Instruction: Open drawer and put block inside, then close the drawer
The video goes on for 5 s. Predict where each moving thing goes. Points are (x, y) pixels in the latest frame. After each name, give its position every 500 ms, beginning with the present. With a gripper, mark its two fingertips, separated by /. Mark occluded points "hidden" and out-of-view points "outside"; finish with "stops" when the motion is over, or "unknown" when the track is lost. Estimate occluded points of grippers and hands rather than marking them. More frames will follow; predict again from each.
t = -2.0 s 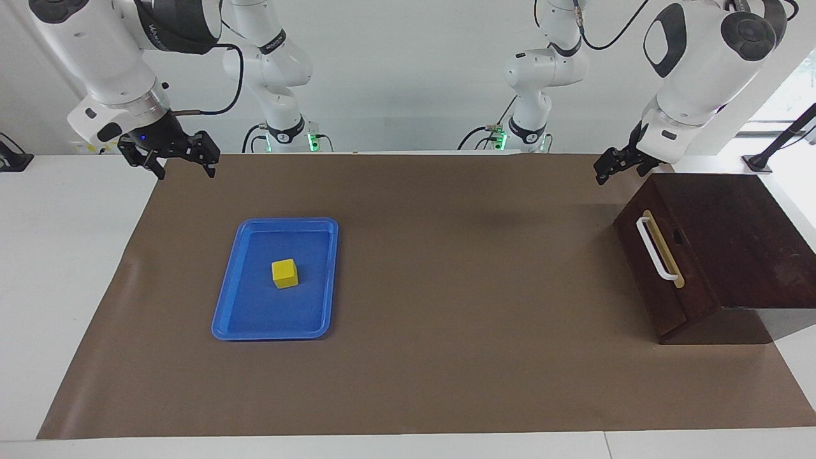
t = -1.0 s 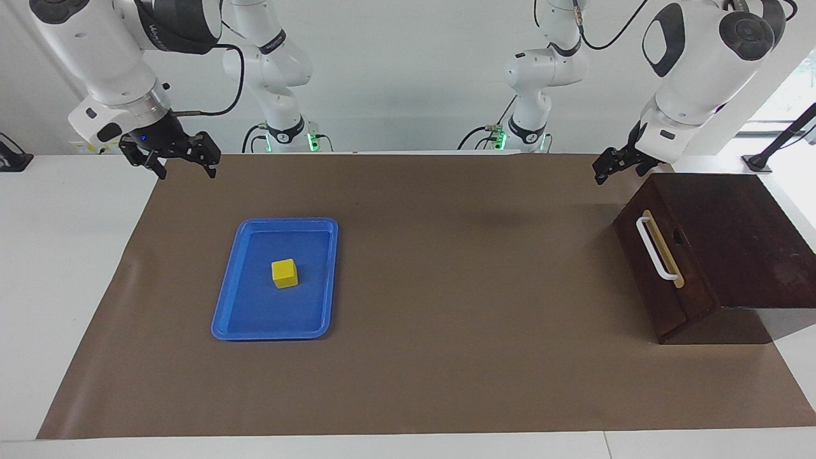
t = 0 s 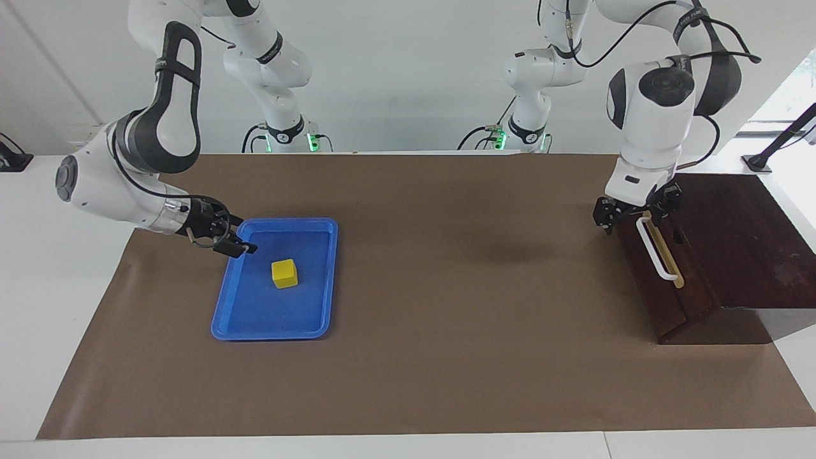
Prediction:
yellow block: (284, 273) (284, 273) (284, 273) (284, 273) (284, 273) (284, 274) (287, 278) (289, 280) (357, 265) (402, 258) (419, 251)
wooden drawer with white handle: (708, 254) (708, 254) (706, 254) (672, 254) (647, 253) stops
robot's left gripper: (610, 230)/(654, 222) (616, 258)/(660, 253) (618, 261)/(661, 258) (579, 268)/(620, 265) (550, 264)/(589, 261) (556, 244)/(598, 234) (517, 235)/(547, 213) (483, 225)/(503, 199) (484, 227)/(502, 199) (477, 236)/(483, 205) (453, 256)/(448, 223)
robot's right gripper: (241, 224)/(255, 248) (257, 245)/(264, 274) (265, 254)/(272, 285) (266, 263)/(271, 294) (276, 262)/(282, 293) (278, 263)/(284, 291) (281, 269)/(285, 286) (283, 272)/(286, 291) (354, 254)/(358, 275) (400, 246)/(403, 267) (418, 238)/(421, 259)

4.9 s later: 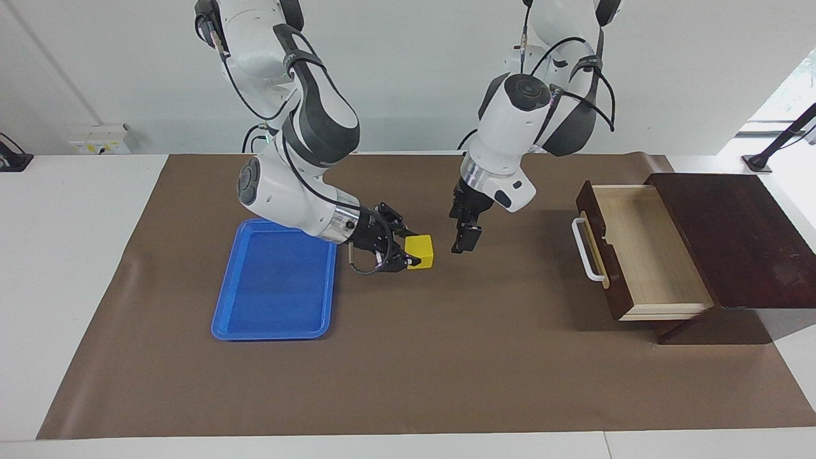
yellow block: (418, 251) (422, 249) (422, 249) (423, 249) (428, 251) (487, 246) (600, 238) (641, 245) (635, 238) stops
robot's left gripper: (457, 252)/(454, 220) (430, 272)/(423, 237) (432, 268)/(426, 234) (432, 266)/(427, 245) (432, 266)/(427, 246) (476, 269)/(470, 247) (615, 256)/(605, 233) (647, 261)/(637, 242) (648, 253)/(636, 230) (609, 249)/(593, 217) (603, 259)/(588, 228)
robot's right gripper: (415, 240)/(418, 261) (421, 236)/(425, 257) (421, 236)/(424, 258) (421, 236)/(424, 257) (420, 235)/(424, 258) (406, 230)/(408, 268) (317, 226)/(328, 258) (243, 213)/(275, 225) (184, 185)/(230, 186) (179, 172)/(225, 172) (172, 167)/(219, 168)

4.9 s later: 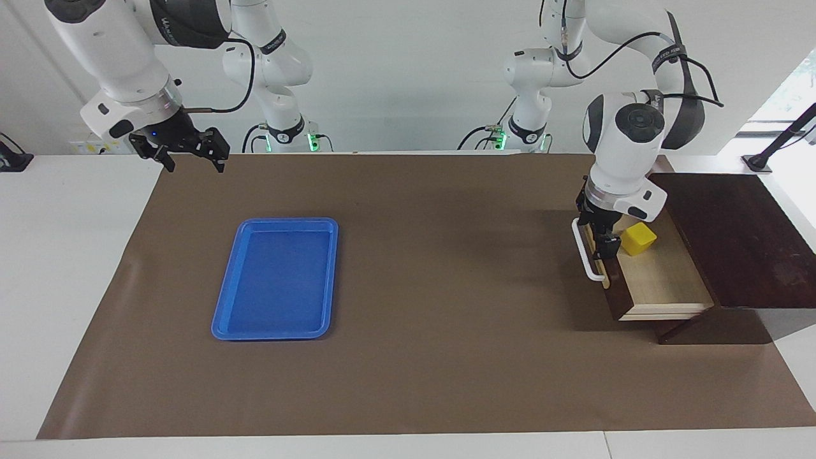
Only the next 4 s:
wooden drawer with white handle: (643, 252) (681, 253) (708, 254) stops
robot's left gripper: (596, 257)/(582, 226) (654, 260)/(638, 228) (678, 261)/(666, 230) (641, 256)/(642, 224) (612, 217)/(641, 198) (601, 192)/(637, 180) (600, 189)/(637, 180) (590, 184)/(629, 177) (601, 178)/(640, 172)

